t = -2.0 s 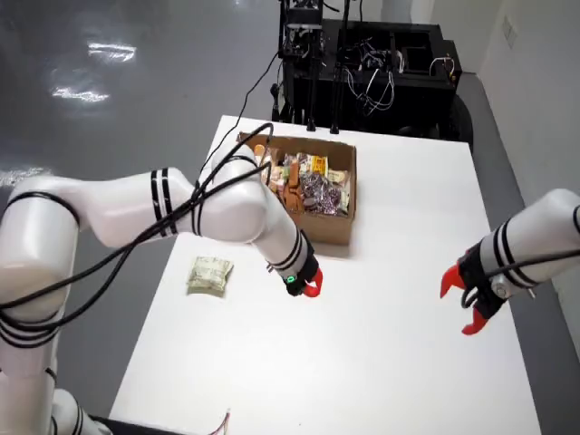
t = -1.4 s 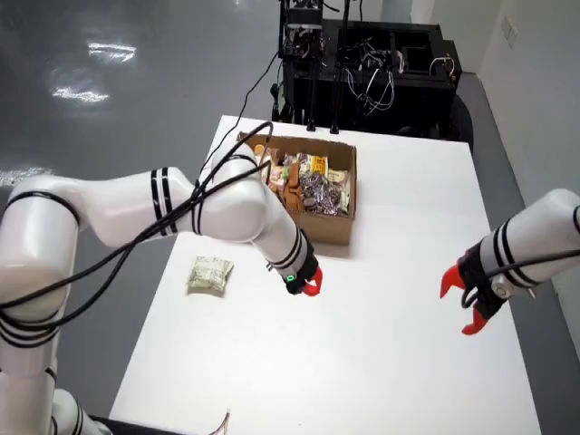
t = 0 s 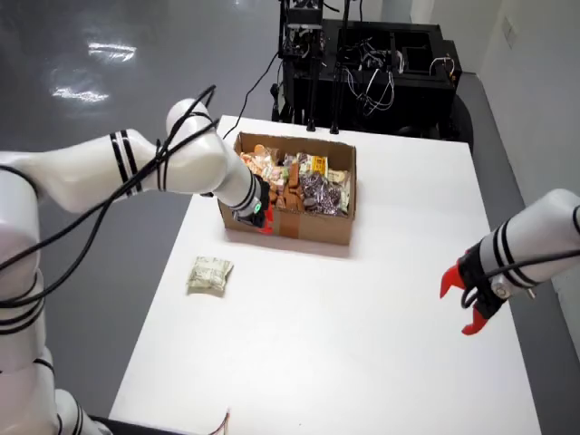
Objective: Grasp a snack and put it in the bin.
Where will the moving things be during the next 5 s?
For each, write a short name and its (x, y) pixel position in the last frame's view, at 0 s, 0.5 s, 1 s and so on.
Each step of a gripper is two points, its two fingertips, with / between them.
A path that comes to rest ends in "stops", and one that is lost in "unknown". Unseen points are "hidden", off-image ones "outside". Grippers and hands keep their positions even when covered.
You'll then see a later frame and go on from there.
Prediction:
left gripper: (270, 232)/(272, 224) (242, 227)/(246, 205) (232, 229)/(237, 205) (220, 248)/(226, 224) (214, 266)/(219, 241) (210, 279)/(216, 254) (208, 283)/(214, 257) (207, 280)/(214, 255) (210, 280)/(215, 256) (207, 286)/(213, 261) (205, 289)/(212, 266)

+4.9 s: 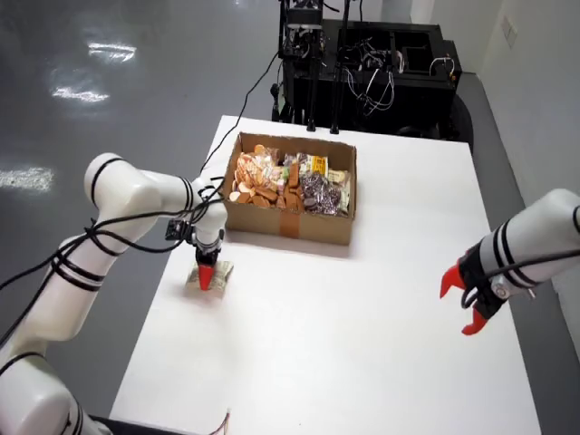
pale green snack packet: (209, 275) (214, 272) (226, 257) (242, 235) (259, 212) (274, 189) (282, 166) (288, 192) stops
left gripper: (204, 290)/(211, 265) (210, 287)/(214, 269) (223, 271)/(226, 257) (240, 247)/(243, 234) (257, 223)/(260, 211) (271, 198)/(274, 187) (279, 174)/(282, 162) (277, 179)/(280, 156) (279, 167)/(282, 148) (286, 172)/(289, 154) (292, 187)/(294, 175)

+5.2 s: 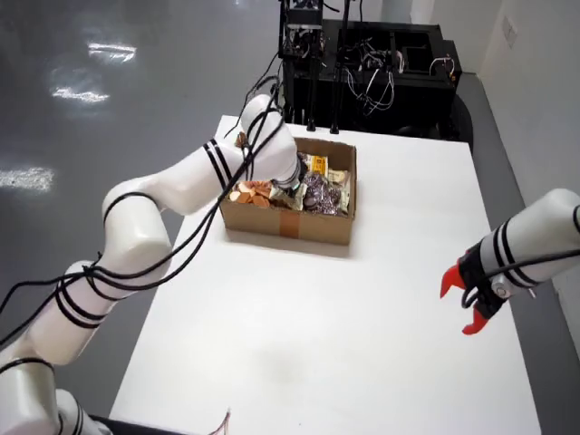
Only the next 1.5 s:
left gripper: (294, 193)/(296, 183) (320, 250)/(323, 246) (329, 276)/(332, 272) (335, 286)/(337, 282)

